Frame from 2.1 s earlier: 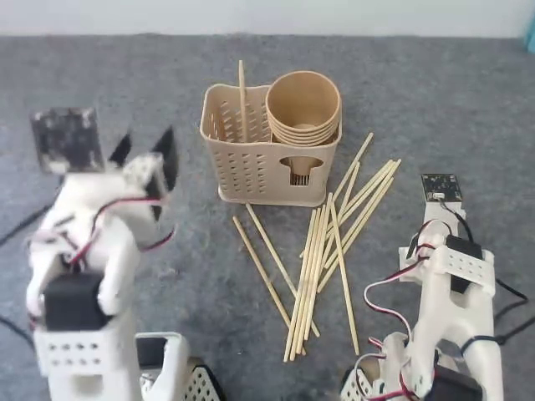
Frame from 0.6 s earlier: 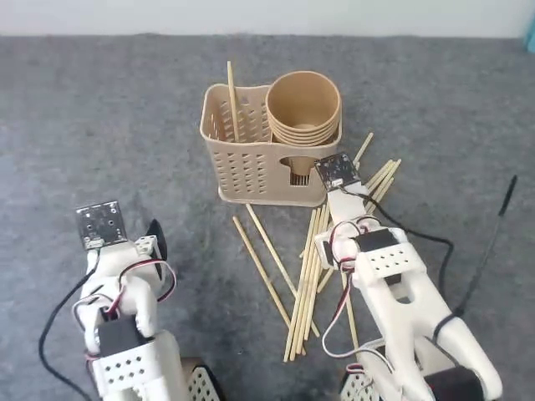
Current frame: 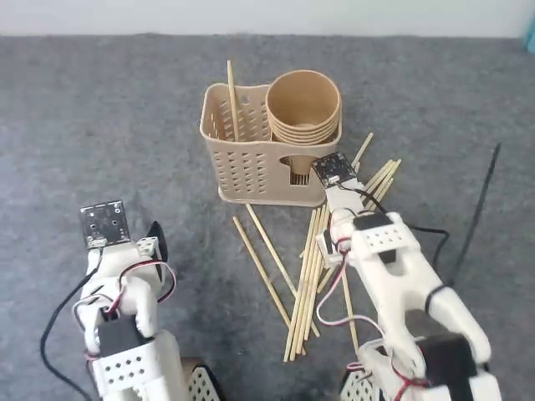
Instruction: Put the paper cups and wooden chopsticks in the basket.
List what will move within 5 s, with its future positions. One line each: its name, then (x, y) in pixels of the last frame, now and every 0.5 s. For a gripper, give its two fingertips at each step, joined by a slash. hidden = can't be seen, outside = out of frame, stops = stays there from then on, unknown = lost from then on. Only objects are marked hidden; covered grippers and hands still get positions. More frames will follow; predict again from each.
wooden chopstick: (344, 276) (359, 267) (391, 238) (390, 175) (322, 107) (257, 66) (227, 69) (227, 105) (230, 129) stops
right gripper: (331, 247)/(346, 243) (349, 235)/(356, 234) (385, 201)/(393, 201) (383, 135)/(393, 134) (306, 68)/(318, 64) (233, 18)/(246, 16) (194, 2)/(209, 0) (205, 22)/(220, 18) (269, 77)/(286, 71) (364, 158)/(385, 155) (382, 194)/(402, 198)

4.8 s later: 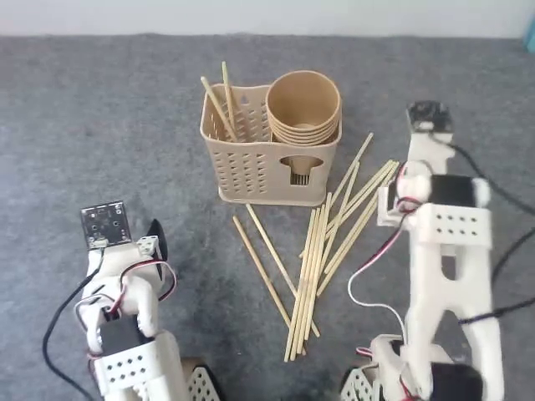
wooden chopstick: (354, 237) (354, 237) (355, 234) (375, 239) (429, 168) (357, 74) (249, 43) (248, 82) (242, 107) (237, 131) (237, 131)
left gripper: (125, 227)/(155, 219) (125, 227)/(155, 219) (125, 227)/(155, 219) (125, 227)/(155, 219) (125, 227)/(155, 219) (125, 227)/(155, 219) (125, 227)/(155, 219) (125, 226)/(155, 217) (141, 228)/(173, 223) (157, 231)/(192, 230) (179, 225)/(210, 223)
right gripper: (390, 189)/(410, 192) (371, 202)/(390, 206) (370, 200)/(379, 204) (390, 197)/(397, 200) (445, 136)/(454, 140) (364, 57)/(375, 59) (243, 8)/(254, 6) (232, 38)/(252, 30) (310, 143)/(332, 140) (388, 249)/(411, 251) (385, 249)/(409, 250)

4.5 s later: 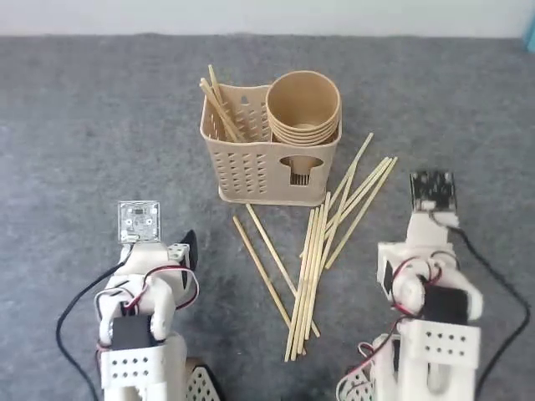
beige plastic basket: (271, 149) (271, 148) (271, 148) (271, 145) (285, 148) (291, 149) stops
stack of paper cups: (303, 117) (303, 117) (303, 116) (300, 111) (315, 117) (323, 117) stops
wooden chopstick: (226, 122) (226, 122) (226, 121) (224, 117) (240, 121) (243, 125) stops
wooden chopstick: (232, 130) (232, 130) (232, 130) (230, 125) (244, 130) (249, 134) stops
wooden chopstick: (237, 131) (237, 131) (237, 131) (235, 125) (248, 130) (253, 133) stops
wooden chopstick: (269, 286) (269, 286) (269, 286) (269, 286) (269, 286) (269, 286) (269, 286) (269, 286) (269, 286) (269, 286) (248, 296)
left gripper: (157, 231)/(192, 230) (179, 225)/(210, 223) (201, 218)/(227, 216) (215, 209)/(238, 206) (216, 213)/(238, 213) (206, 225)/(228, 223) (208, 239)/(229, 235) (212, 238)/(233, 233) (223, 237)/(243, 232) (229, 237)/(248, 233) (222, 242)/(233, 240)

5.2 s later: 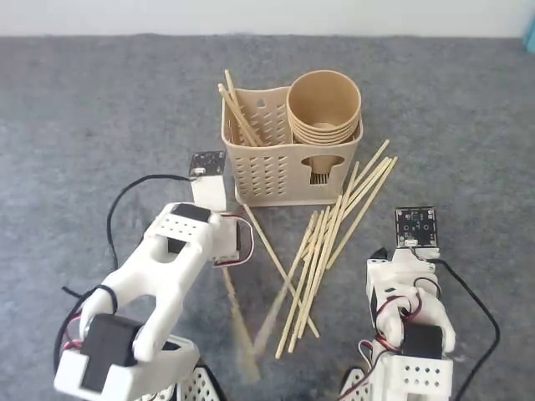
wooden chopstick: (234, 302) (214, 278) (197, 259) (197, 259) (196, 255) (189, 236) (181, 217) (168, 181) (132, 82) (136, 26) (218, 51)
left gripper: (217, 245)/(223, 245) (187, 214)/(199, 212) (162, 177)/(177, 174) (157, 144)/(172, 141) (165, 189)/(188, 183) (165, 176)/(182, 171) (164, 163)/(175, 160) (151, 132)/(159, 130) (97, 40)/(107, 37) (97, 0)/(110, 0) (189, 14)/(201, 13)

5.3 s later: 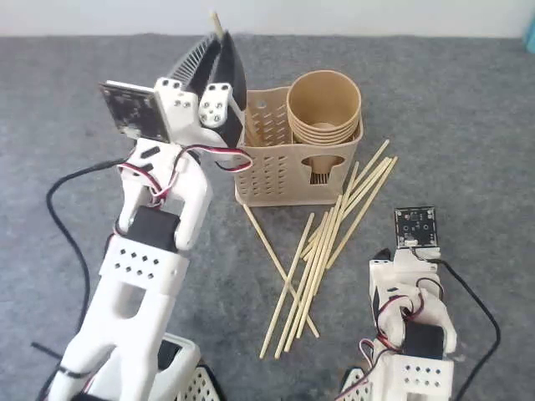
wooden chopstick: (238, 84) (282, 127) stops
wooden chopstick: (361, 213) (361, 213) (361, 213) (361, 213) (361, 213) (361, 213) (379, 215) (400, 218) (416, 201) (404, 105) (334, 41)
left gripper: (215, 34)/(227, 32) (185, 44)/(234, 42) (134, 145)/(178, 134) (137, 205)/(176, 195) (138, 217)/(176, 207) stops
right gripper: (386, 248)/(410, 249) (386, 248)/(410, 249) (388, 245)/(412, 246) (392, 238)/(417, 239) (392, 206)/(413, 211) (385, 175)/(402, 182) (405, 163)/(419, 168) (433, 154)/(442, 158) (451, 130)/(458, 133) (433, 43)/(444, 47) (352, 5)/(365, 6)

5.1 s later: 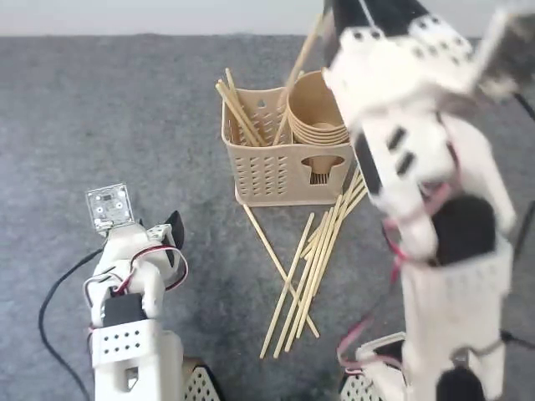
wooden chopstick: (318, 29) (287, 74) (255, 122) (248, 131) stops
wooden chopstick: (282, 271) (282, 271) (282, 271) (282, 271) (282, 271) (282, 271) (282, 271) (282, 271) (263, 281) (219, 294) (207, 284)
wooden chopstick: (287, 286) (287, 286) (287, 286) (287, 286) (287, 286) (287, 286) (287, 286) (287, 286) (269, 292) (249, 301) (245, 300)
wooden chopstick: (301, 285) (301, 285) (301, 285) (301, 285) (301, 285) (301, 285) (301, 285) (301, 285) (286, 292) (266, 304) (260, 302)
wooden chopstick: (309, 279) (309, 279) (309, 279) (309, 279) (309, 279) (309, 279) (309, 279) (309, 279) (301, 281) (290, 285) (287, 284)
wooden chopstick: (319, 267) (319, 267) (319, 267) (319, 267) (319, 267) (319, 267) (319, 267) (319, 267) (313, 268) (307, 272) (307, 272)
left gripper: (140, 219)/(176, 211) (139, 217)/(176, 208) (139, 216)/(176, 208) (146, 219)/(182, 211) (170, 224)/(203, 217) (199, 230)/(227, 224) (227, 236)/(251, 231) (238, 236)/(260, 231) (234, 236)/(240, 234) (210, 234)/(216, 233) (189, 226)/(196, 225)
right gripper: (333, 0)/(346, 0) (295, 0)/(306, 0) (290, 16)/(309, 15) (356, 132)/(379, 132) (378, 190)/(401, 191) (385, 227)/(407, 229) (392, 264)/(413, 267) (393, 272)/(415, 275) stops

